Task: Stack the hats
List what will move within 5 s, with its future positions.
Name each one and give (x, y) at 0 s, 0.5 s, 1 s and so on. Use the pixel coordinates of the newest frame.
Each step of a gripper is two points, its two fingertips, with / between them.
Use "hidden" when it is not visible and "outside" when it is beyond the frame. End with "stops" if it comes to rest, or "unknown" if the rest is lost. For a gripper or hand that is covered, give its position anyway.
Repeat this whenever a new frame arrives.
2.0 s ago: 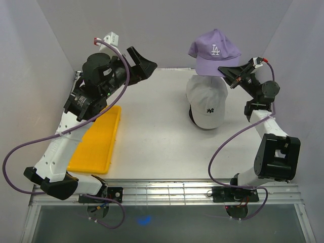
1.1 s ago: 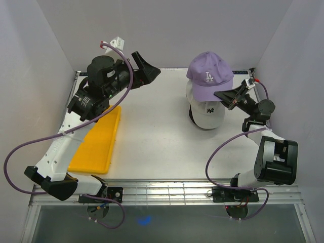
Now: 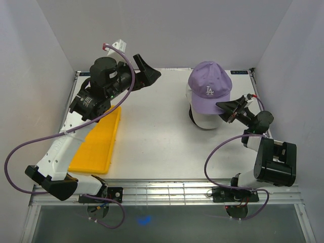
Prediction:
purple LA cap: (210, 88) (209, 91) (208, 93) (208, 95) stops
robot's left gripper: (145, 78)/(160, 73) (145, 78)/(160, 74) (145, 78)/(160, 74) (145, 78)/(160, 74) (147, 83)/(162, 79) (150, 87)/(165, 83) (149, 87)/(164, 85) (148, 88)/(164, 86) (148, 88)/(164, 86) (153, 88)/(168, 87) (168, 83)/(181, 80)
robot's right gripper: (216, 103)/(214, 107) (216, 106)/(214, 112) (216, 109)/(214, 118) (216, 113)/(214, 122) (214, 116)/(212, 126) (205, 120)/(204, 129) (204, 115)/(201, 124) (201, 121)/(199, 130) (202, 118)/(200, 127) (203, 115)/(200, 122) (215, 102)/(218, 108)

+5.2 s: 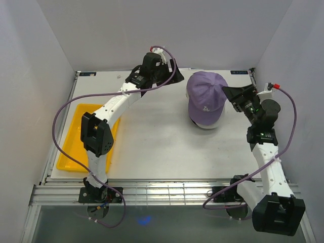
robot's left gripper: (170, 81)/(183, 78) (177, 76)/(189, 73) (180, 79)/(191, 76) (179, 78)/(191, 76) (177, 74)/(188, 72) (184, 74)/(192, 73) (192, 79)/(195, 79) (192, 79)/(194, 79) (191, 81)/(193, 80) (189, 82)/(193, 81) (185, 84)/(193, 81)
robot's right gripper: (223, 87)/(228, 94) (230, 73)/(235, 81) (223, 81)/(228, 87) (223, 81)/(226, 85) (224, 81)/(225, 83) (222, 81)/(224, 83) (220, 81)/(224, 84) (218, 82)/(224, 86) stops

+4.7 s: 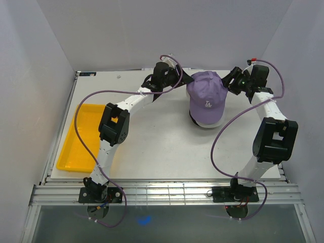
robot's left gripper: (187, 83)/(193, 81) (184, 85)/(192, 81) (182, 84)/(192, 81) (183, 83)/(193, 81) (183, 83)/(193, 81) (183, 85)/(192, 82) (183, 87)/(192, 83) (180, 91)/(189, 88) (175, 98)/(184, 94) (172, 92)/(183, 88) (170, 71)/(179, 67)
robot's right gripper: (217, 83)/(223, 88) (217, 83)/(224, 89) (218, 83)/(225, 90) (221, 82)/(229, 90) (227, 72)/(235, 80) (206, 66)/(215, 71) (204, 74)/(209, 76) (199, 76)/(205, 77) (190, 79)/(197, 79) (189, 78)/(198, 79) (192, 75)/(204, 78)

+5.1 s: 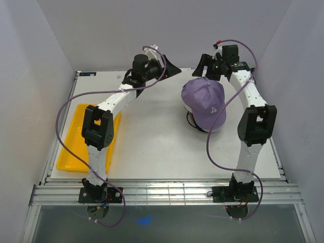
purple LA cap: (205, 103) (205, 102) (205, 102) (205, 102) (205, 102) (204, 101) (204, 100) (204, 99) (203, 98) stops
white NY cap: (204, 105) (204, 105) (204, 105) (204, 105) (204, 105) (203, 103) (203, 102) (203, 102) (202, 100) stops
robot's left gripper: (173, 74)/(181, 71) (180, 80)/(186, 78) (185, 78)/(191, 77) (189, 84)/(191, 84) (187, 85)/(189, 85) (185, 85)/(187, 85) (184, 85)/(186, 85) (183, 85)/(185, 85) (182, 85)/(184, 85) (180, 85)/(184, 85) (175, 87)/(183, 85)
robot's right gripper: (193, 75)/(204, 78) (199, 71)/(211, 76) (200, 71)/(211, 77) (199, 74)/(211, 79) (210, 76)/(222, 82) (230, 91)/(238, 102) (219, 112)/(223, 123) (219, 110)/(222, 119) (221, 115)/(221, 116) (223, 114)/(223, 115) (225, 117)/(225, 117)

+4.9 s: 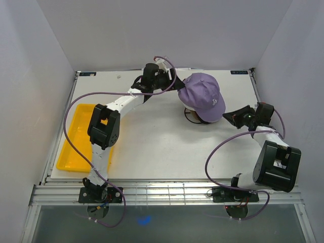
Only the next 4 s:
robot's left gripper: (175, 86)/(183, 85) (169, 86)/(177, 83) (167, 83)/(177, 79) (170, 79)/(174, 76) (177, 84)/(179, 83) (178, 86)/(179, 85) (176, 88)/(181, 86) (169, 85)/(180, 82) (163, 75)/(175, 73)
robot's right gripper: (224, 115)/(224, 115) (226, 123)/(226, 123) (226, 118)/(226, 118) (229, 104)/(229, 104) (221, 86)/(222, 86) (211, 88)/(211, 89) (211, 88)/(211, 88) (213, 86)/(215, 88) (221, 80)/(227, 88)

